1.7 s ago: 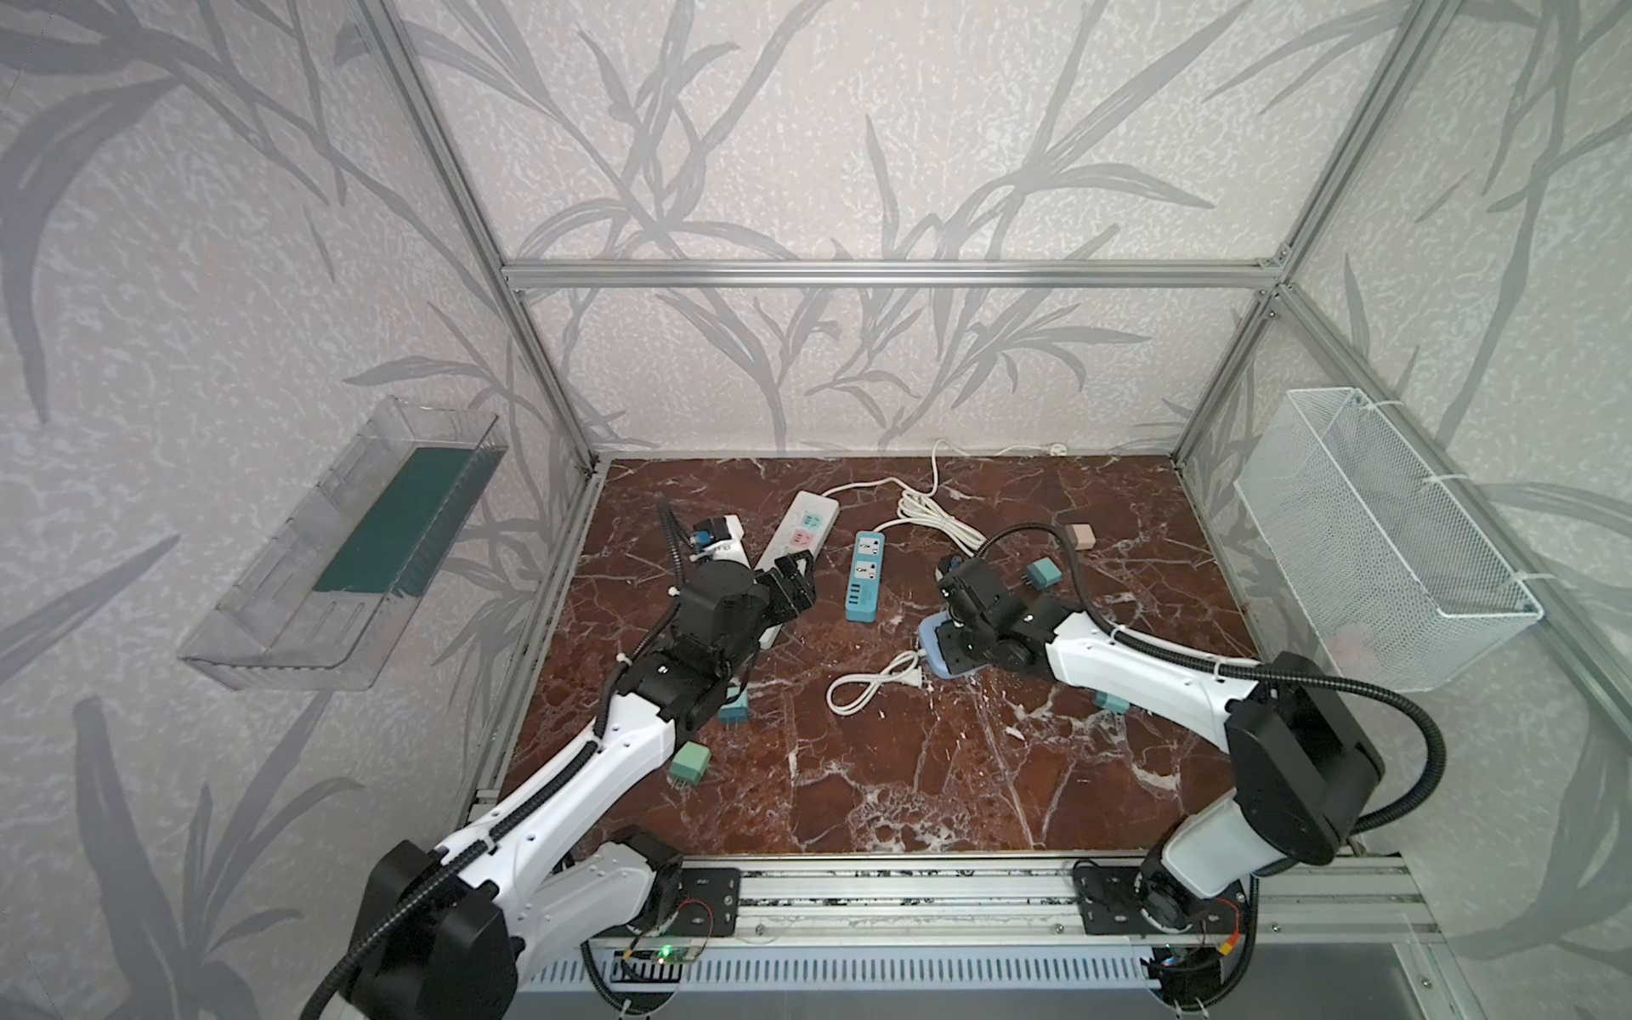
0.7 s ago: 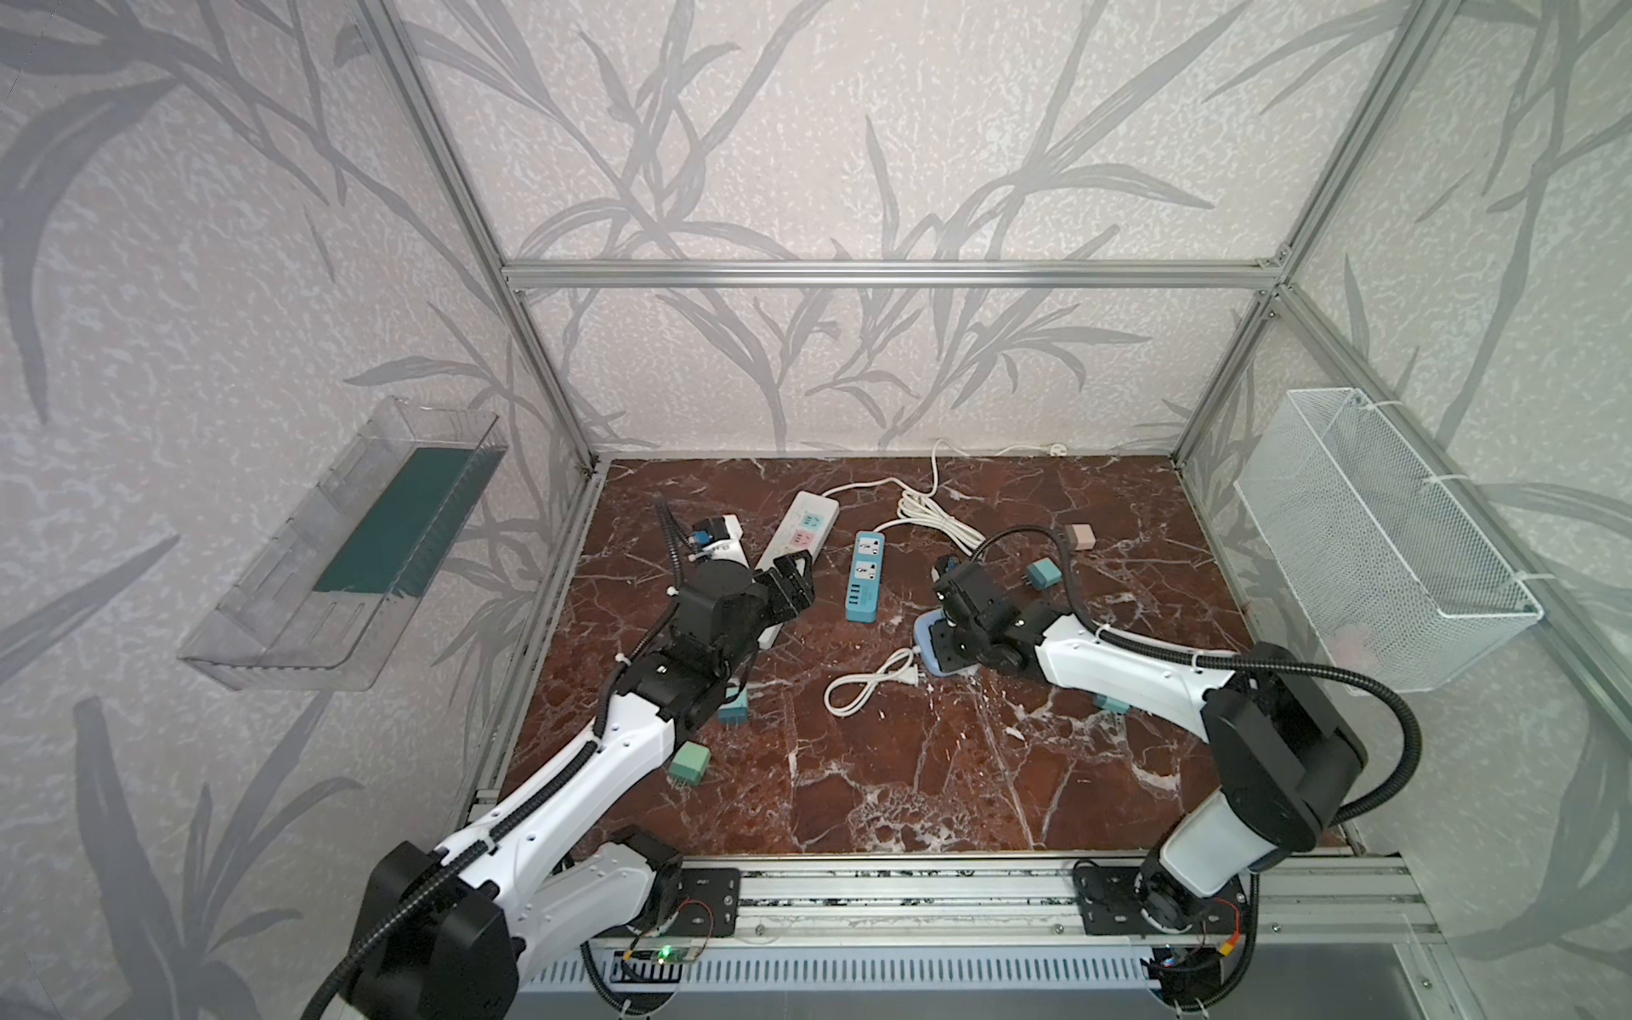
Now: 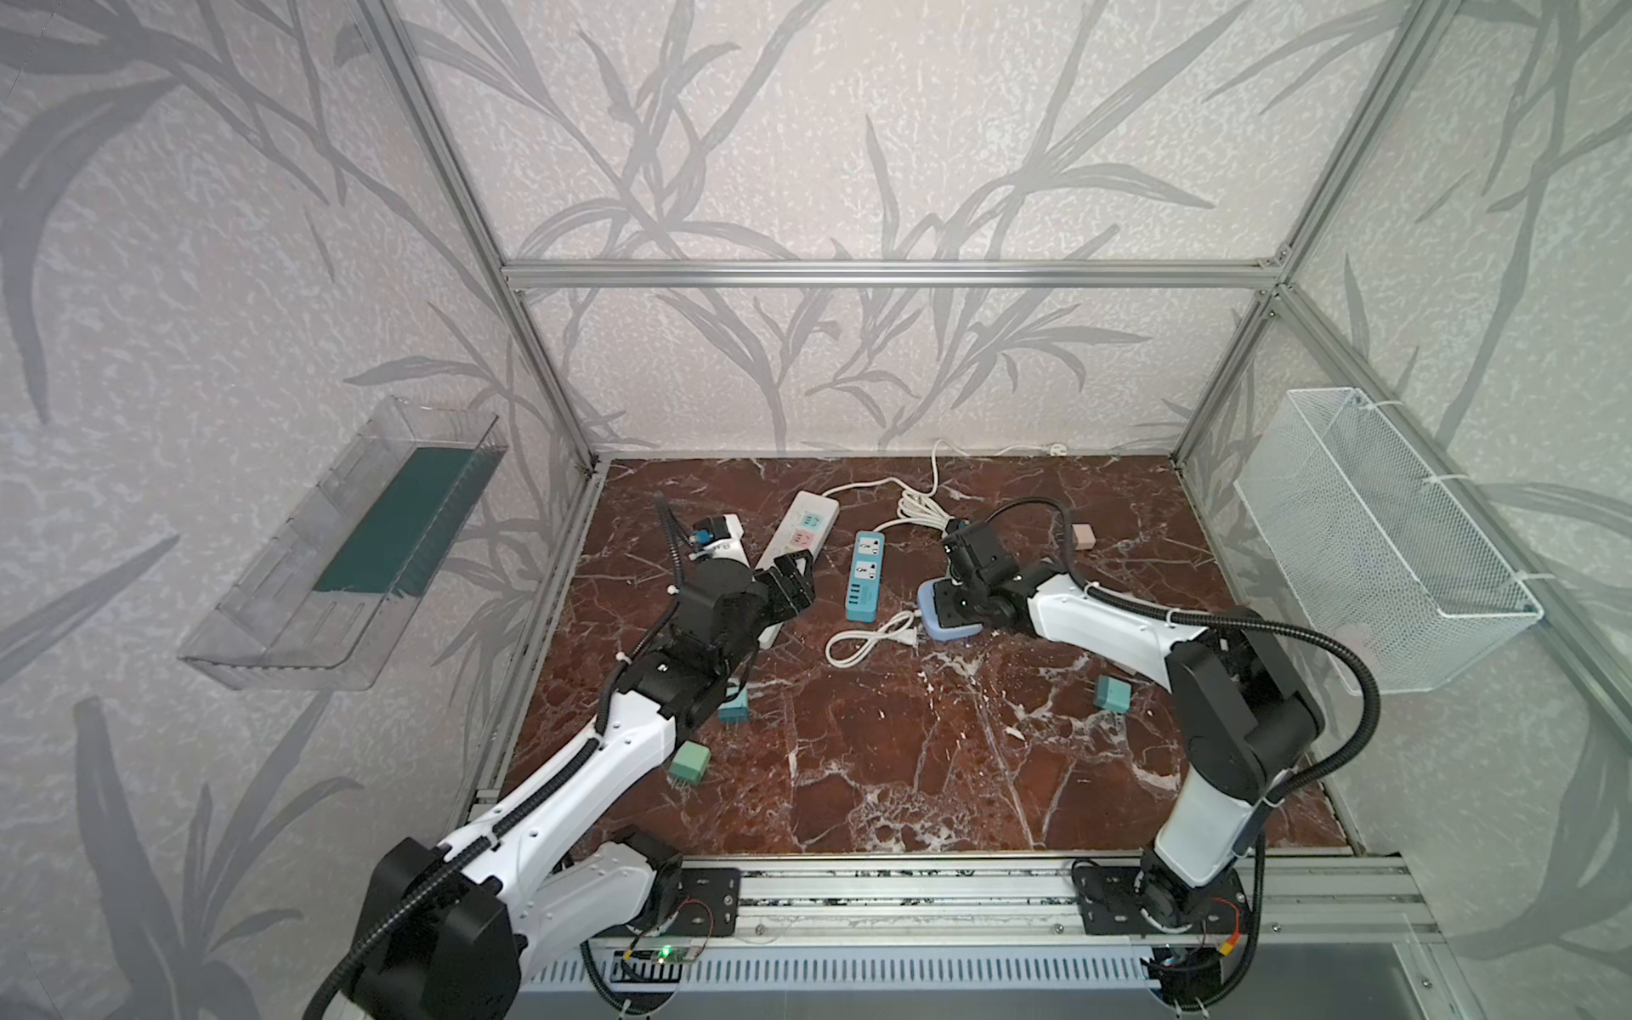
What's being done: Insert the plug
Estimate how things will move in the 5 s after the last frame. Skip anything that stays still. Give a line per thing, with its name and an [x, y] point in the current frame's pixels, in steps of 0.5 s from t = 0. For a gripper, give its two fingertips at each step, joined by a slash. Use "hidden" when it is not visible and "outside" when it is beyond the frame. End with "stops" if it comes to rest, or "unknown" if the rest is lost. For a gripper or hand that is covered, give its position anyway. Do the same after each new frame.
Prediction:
blue square socket block: [949, 609] [973, 603] [987, 599] [987, 599] [987, 599] [985, 598] [967, 581] [954, 569] stops
teal power strip: [864, 576] [864, 576] [864, 576] [864, 576] [864, 576] [864, 576] [864, 576] [864, 576] [865, 586] [867, 609] [869, 633]
pair of green plugs: hidden hidden [989, 581] [989, 581] [989, 581] [989, 578] [972, 560] [959, 548] stops
robot's left gripper: [765, 571]/[807, 554] [765, 571]/[807, 554] [766, 572]/[808, 554] [771, 573]/[812, 555] [776, 573]/[816, 554] [786, 579]/[821, 561] [788, 580]/[818, 564] [824, 555]/[874, 548] [846, 585]/[884, 587] [846, 636]/[873, 635] [842, 663]/[894, 656]
robot's right gripper: [945, 607]/[960, 605] [982, 596]/[998, 594] [993, 607]/[1028, 601] [997, 590]/[1029, 588] [998, 590]/[1035, 590] [1009, 639]/[1011, 639] [993, 571]/[995, 572] [1004, 579]/[1038, 592] [1027, 592]/[1069, 603] [1035, 610]/[1077, 620] [1036, 611]/[1079, 621]

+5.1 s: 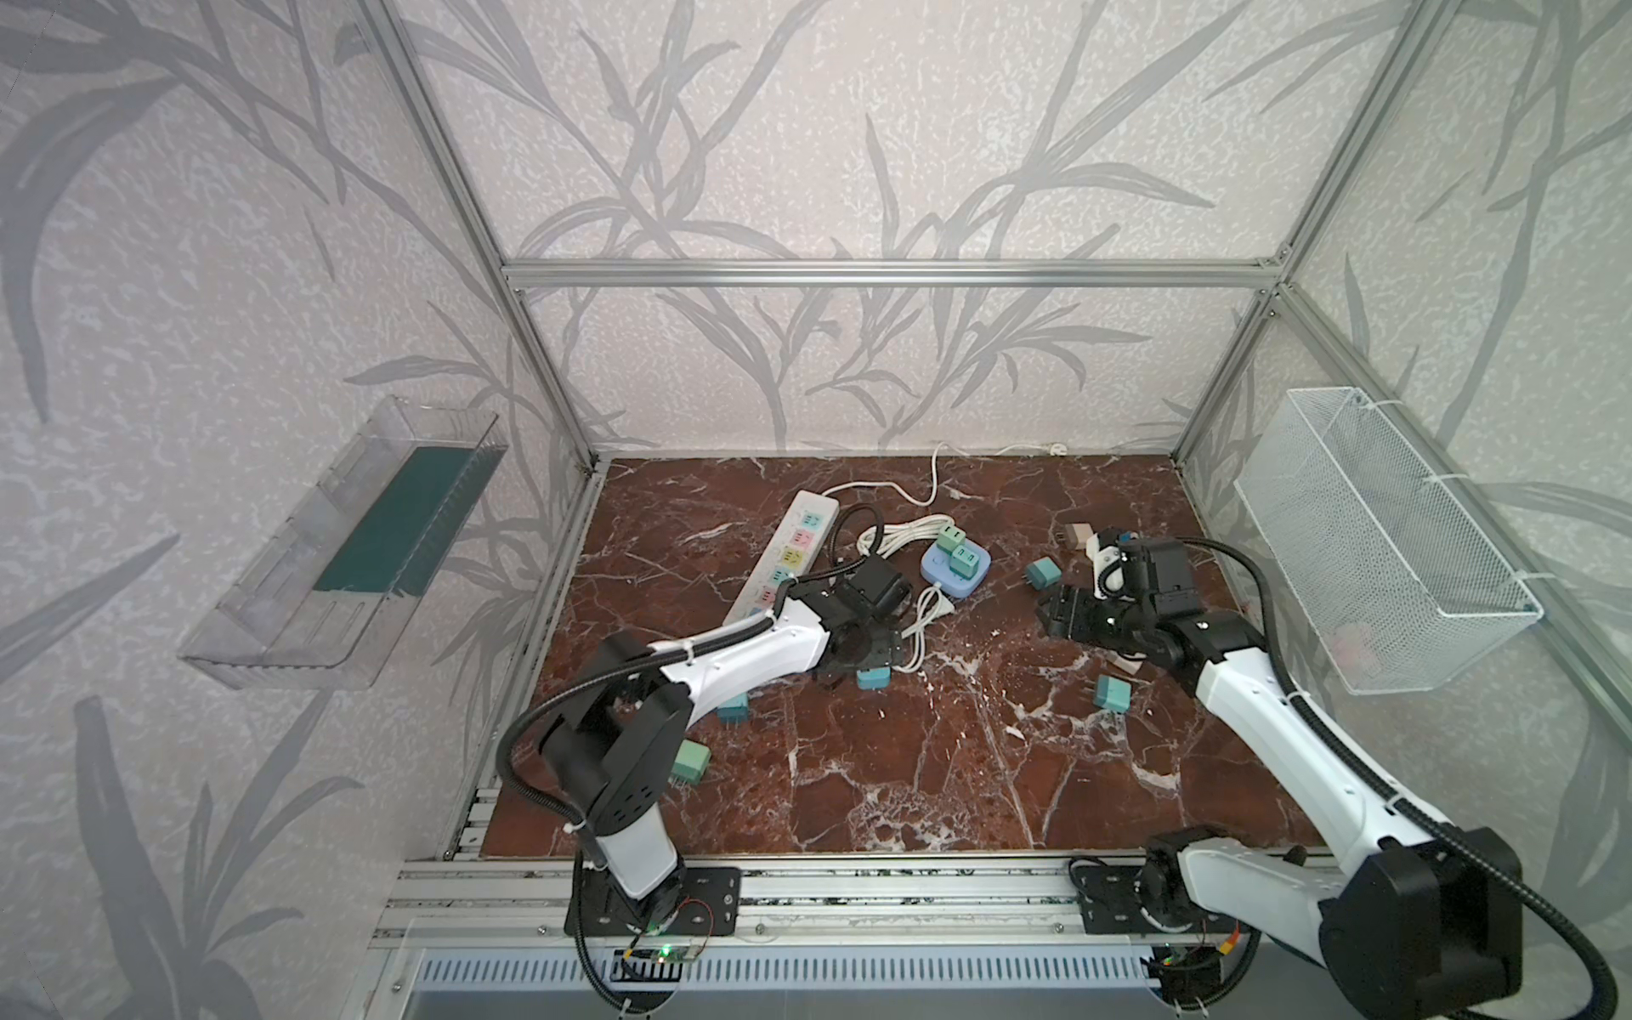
robot's left gripper: [830, 654]/[887, 646] [700, 686]/[758, 673] [712, 723]/[756, 711] [723, 721]/[758, 710] [724, 718]/[755, 710] [728, 714]/[756, 707] [725, 712]/[758, 704] [748, 695]/[772, 691] [892, 588]/[913, 603] [936, 591]/[952, 614] [938, 594]/[953, 618]
robot's right gripper: [1035, 608]/[1078, 618] [1018, 612]/[1051, 619] [1013, 615]/[1047, 621] [1013, 612]/[1047, 618] [1010, 611]/[1044, 617] [1022, 613]/[1058, 619] [1025, 613]/[1061, 619] [1024, 614]/[1058, 619] [997, 598]/[1027, 598] [953, 595]/[982, 587] [934, 606]/[947, 602]

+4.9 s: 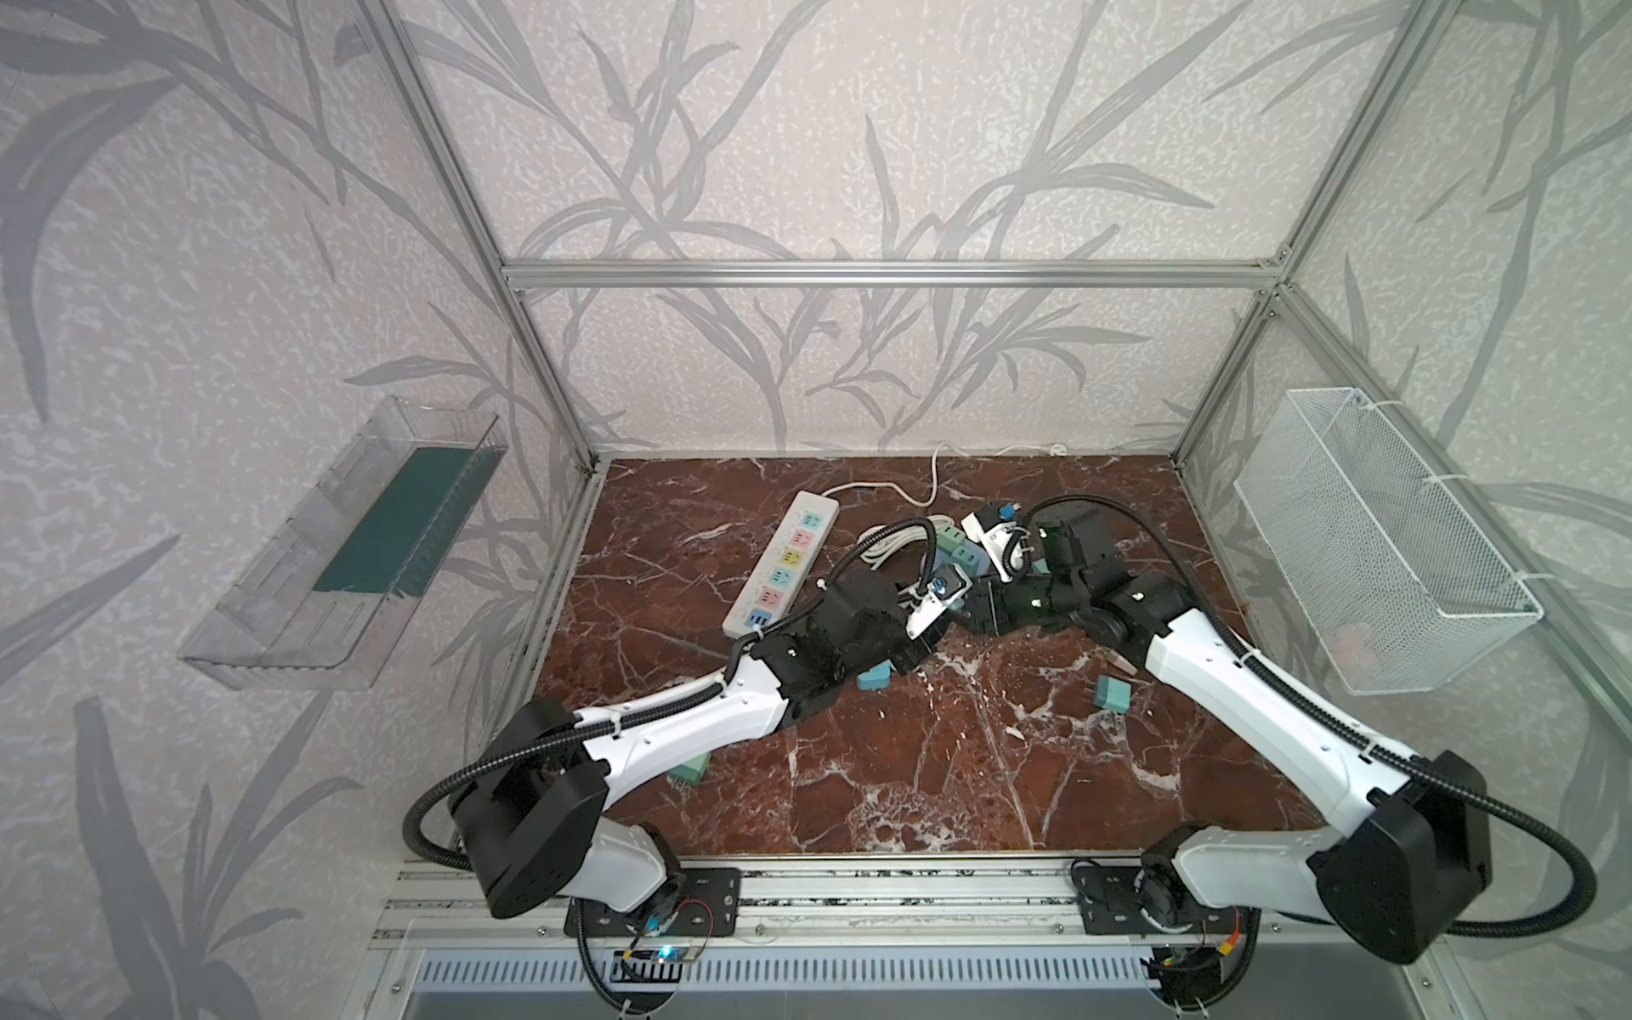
robot's left gripper: [938, 595]/[954, 618] [912, 579]/[949, 630] [711, 518]/[772, 508] [705, 561]/[752, 538] stops
robot's right gripper: [933, 607]/[950, 602] [928, 598]/[939, 595] [884, 582]/[899, 579] [885, 579]/[900, 576] [861, 593]/[877, 590] [861, 593]/[877, 591] [862, 592]/[878, 591] [869, 599]/[885, 598] [869, 599]/[884, 598] [866, 594]/[882, 593] [852, 604]/[886, 600]

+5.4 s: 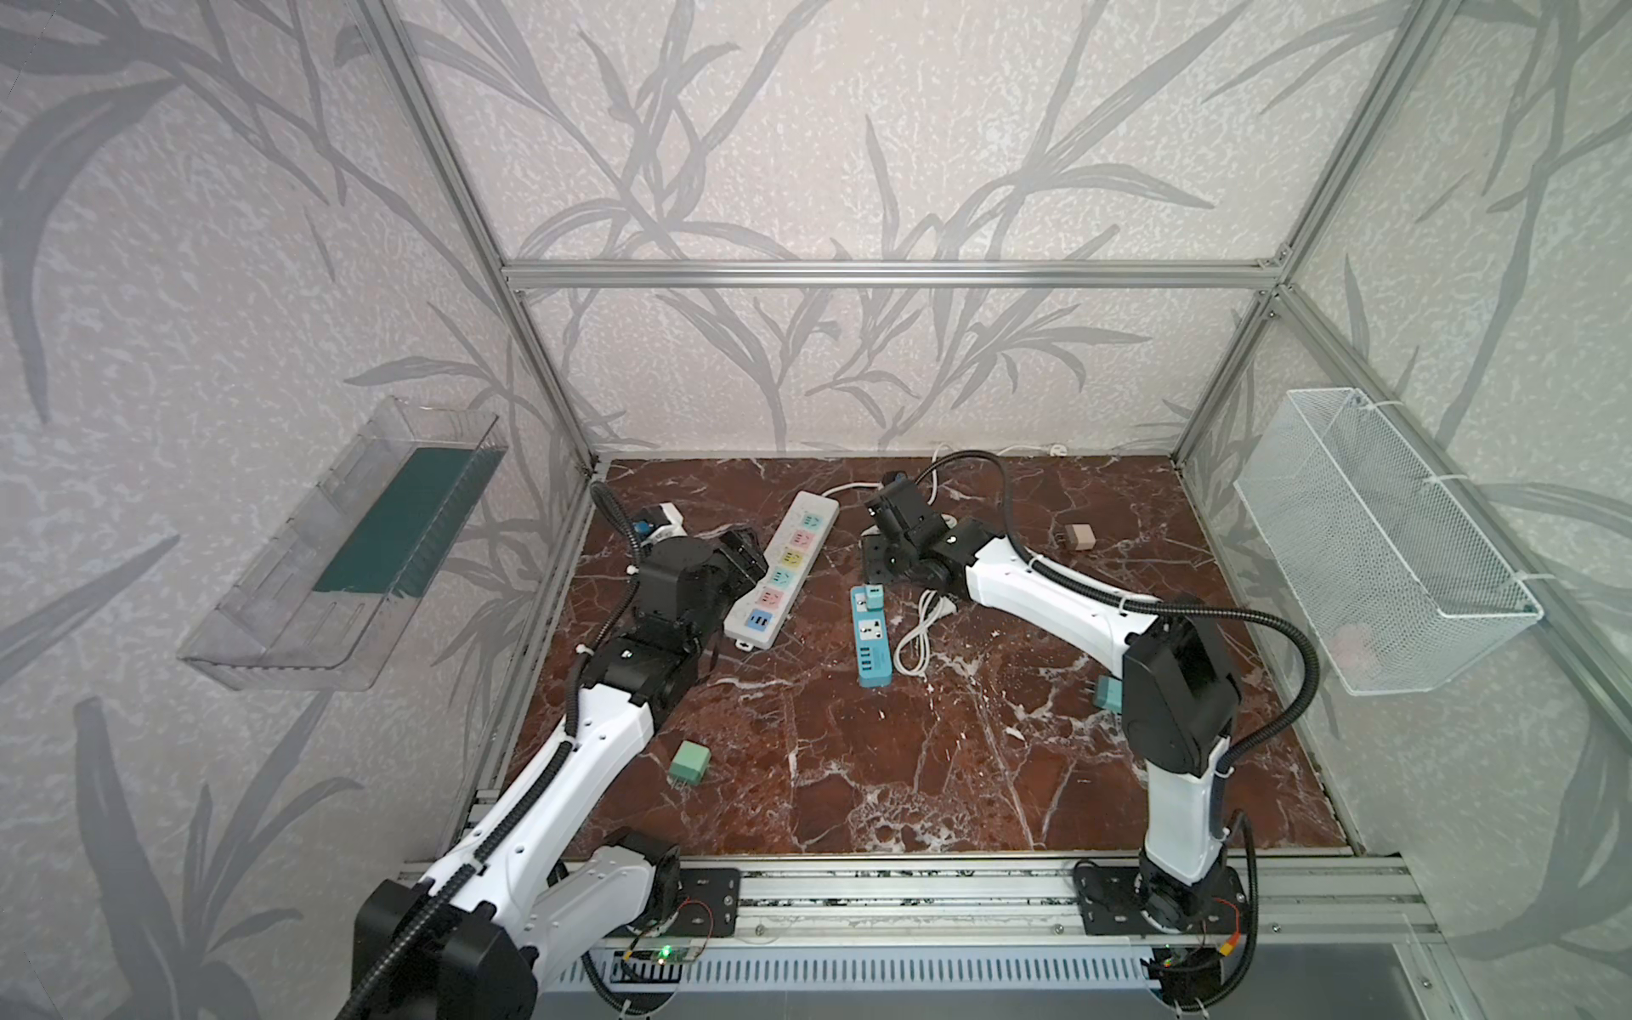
robot's left gripper: [713, 560]/[751, 532] [712, 563]/[749, 534] [707, 566]/[745, 536] [655, 676]/[705, 632] [673, 741]/[727, 697] [678, 762]/[730, 717] [688, 781]/[729, 754] [694, 777]/[730, 761] [708, 770]/[743, 759] [744, 714]/[768, 708] [843, 586]/[865, 595]
robot's right gripper: [863, 556]/[899, 553] [871, 582]/[902, 578] [869, 584]/[898, 581] [895, 593]/[938, 582] [932, 621]/[981, 604] [945, 634]/[994, 618] [957, 629]/[1004, 616] [958, 628]/[1002, 616] [965, 623]/[1009, 612] [968, 626]/[1013, 614] [978, 607]/[1018, 601]

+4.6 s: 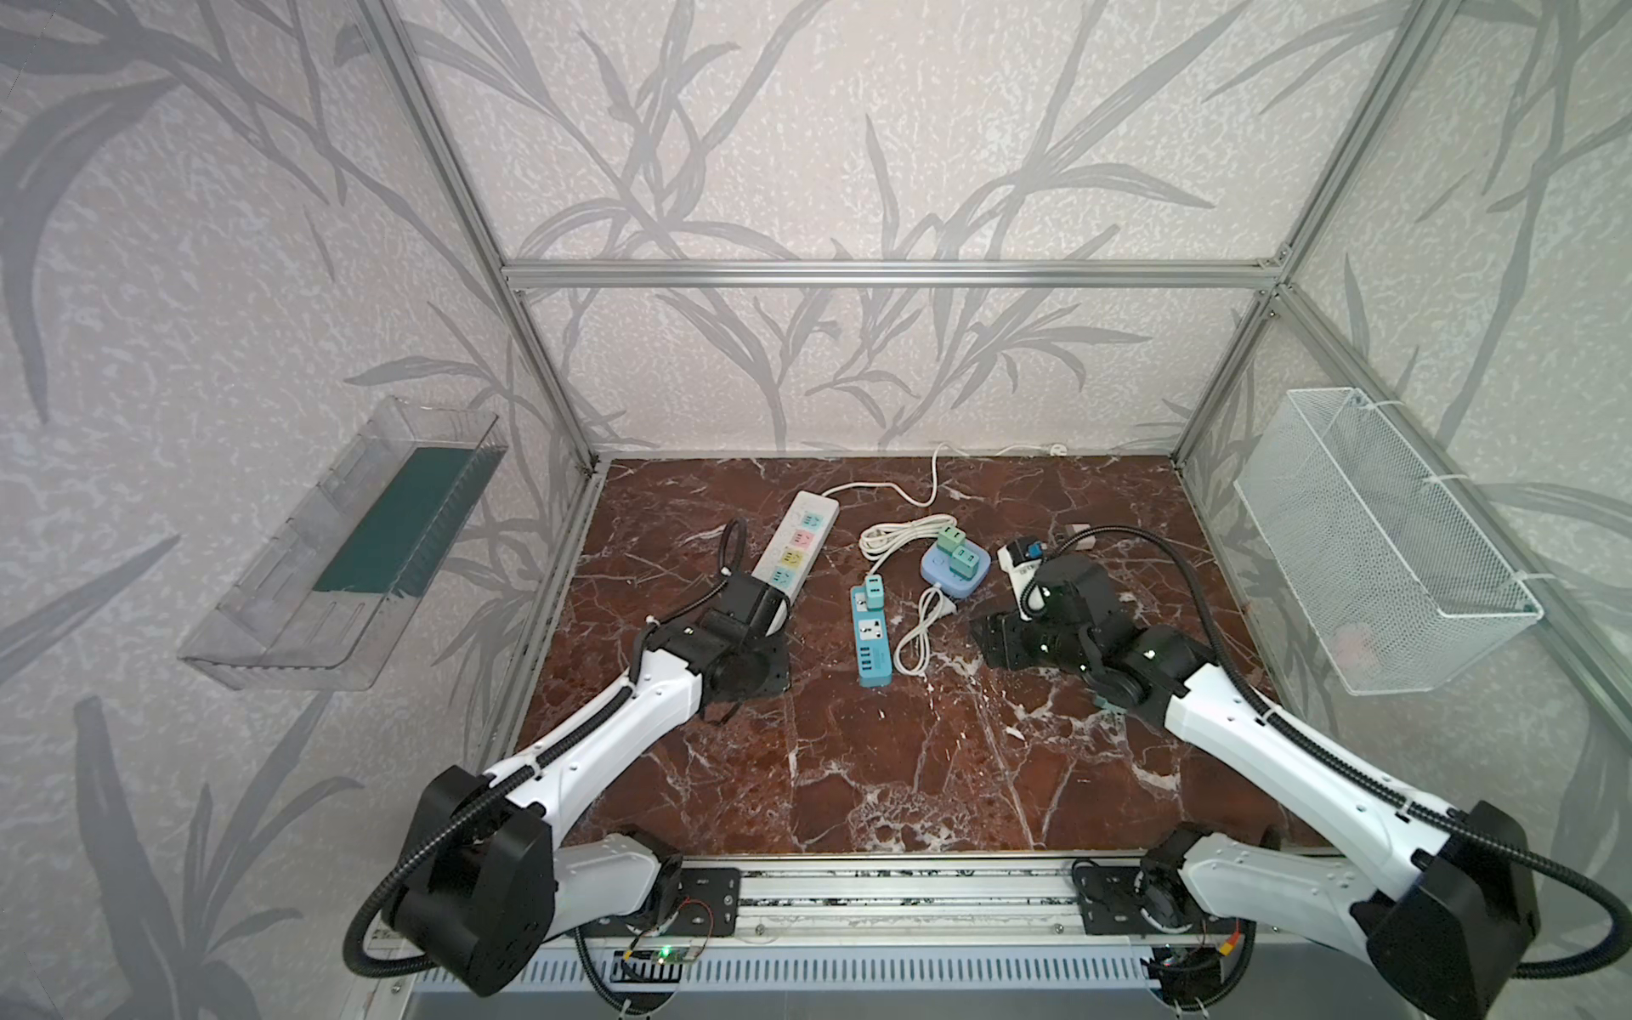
teal power strip: [872, 635] [872, 635] [872, 635] [872, 635] [872, 635] [872, 635] [872, 635] [874, 635] [876, 617] [879, 595] [881, 578]
robot's left gripper: [759, 678]/[783, 673] [863, 584]/[884, 597] [896, 607]/[912, 628] [902, 611]/[917, 633] [896, 601]/[922, 638] [821, 521]/[880, 539] [738, 551]/[782, 524] [736, 549]/[775, 519] [733, 549]/[772, 519] stops
robot's right gripper: [971, 625]/[1015, 614] [971, 605]/[1011, 599] [919, 597]/[944, 593] [897, 614]/[921, 610] [898, 618]/[910, 615] [904, 585]/[920, 582] [874, 613]/[891, 610] [874, 615]/[891, 613] [874, 619]/[891, 616] [870, 606]/[887, 604] [880, 556]/[899, 557]

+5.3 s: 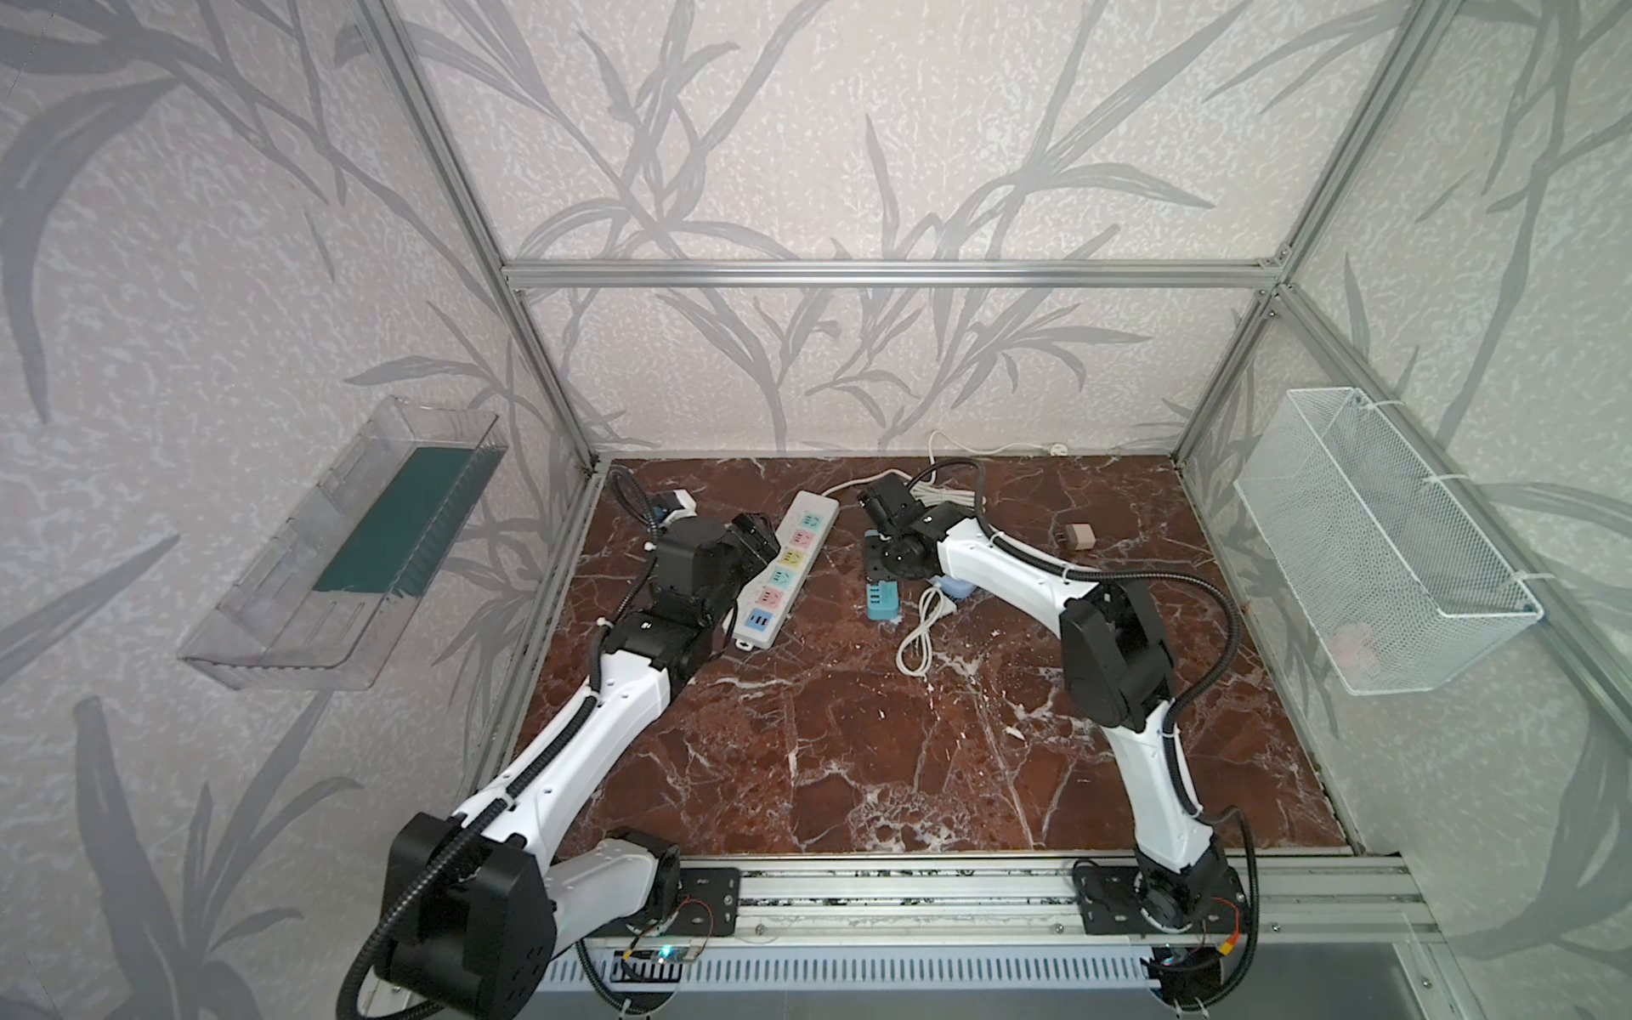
blue square socket block: [954, 569] hidden [959, 561] [969, 536] [977, 518] stops
white power strip: [785, 569] [785, 569] [785, 569] [785, 569] [784, 569] [780, 569] [785, 584] [794, 621] [798, 648] stops
pair of green plugs: hidden hidden [959, 546] [971, 519] [979, 500] stops
robot's left gripper: [728, 548]/[764, 517] [738, 546]/[772, 516] [739, 550]/[773, 519] [736, 549]/[769, 518] [727, 558]/[776, 528] [742, 567]/[799, 572] [748, 602]/[794, 611] [781, 681]/[829, 673] [784, 700]/[844, 679] [846, 576]/[899, 562] [847, 608]/[886, 591]
robot's right gripper: [869, 563]/[903, 561] [913, 586]/[949, 583] [916, 630]/[947, 632] [949, 602]/[955, 603] [946, 578]/[983, 582] [964, 582]/[1023, 584] [968, 596]/[1026, 599] [1014, 582]/[1073, 596] [1068, 641]/[1128, 667] [1098, 678]/[1142, 703] [1103, 690]/[1142, 716]

